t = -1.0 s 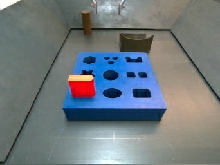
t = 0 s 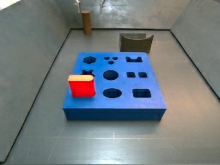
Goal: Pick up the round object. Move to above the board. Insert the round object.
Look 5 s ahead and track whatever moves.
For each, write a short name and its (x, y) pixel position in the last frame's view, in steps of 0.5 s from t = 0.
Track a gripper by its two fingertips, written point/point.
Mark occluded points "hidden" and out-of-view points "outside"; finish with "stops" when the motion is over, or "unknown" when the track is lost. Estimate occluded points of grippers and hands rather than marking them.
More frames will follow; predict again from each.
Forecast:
brown cylinder: (87, 22) (87, 22) (87, 22) (86, 22) (85, 22) (84, 22) (89, 14) (96, 3) (99, 1) hidden (102, 0)
gripper: (100, 13)/(82, 13) (95, 15)/(78, 14) (93, 19)/(76, 17) (89, 20)/(79, 19) (88, 19)/(80, 19) (88, 19)/(80, 19) (93, 11)/(85, 11) outside outside outside outside

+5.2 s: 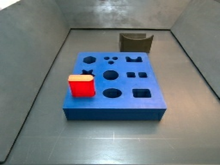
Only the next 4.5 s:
brown cylinder: (102, 0) (102, 1) (102, 2) (104, 4) (110, 12) (115, 22) (115, 41) (113, 56) (111, 61) (106, 68)
blue board with shaped holes: (114, 85) (114, 85) (114, 85) (114, 85) (114, 85) (114, 85) (114, 85) (114, 85) (112, 85) (109, 85)
red block: (82, 86) (82, 86) (82, 86) (82, 86) (82, 86) (82, 86) (82, 86) (82, 86) (80, 86) (76, 85)
gripper: outside outside outside outside outside (125, 14)/(106, 14) (125, 37)/(108, 37) (122, 54)/(107, 54) (119, 57)/(104, 56) (114, 67)/(100, 66)

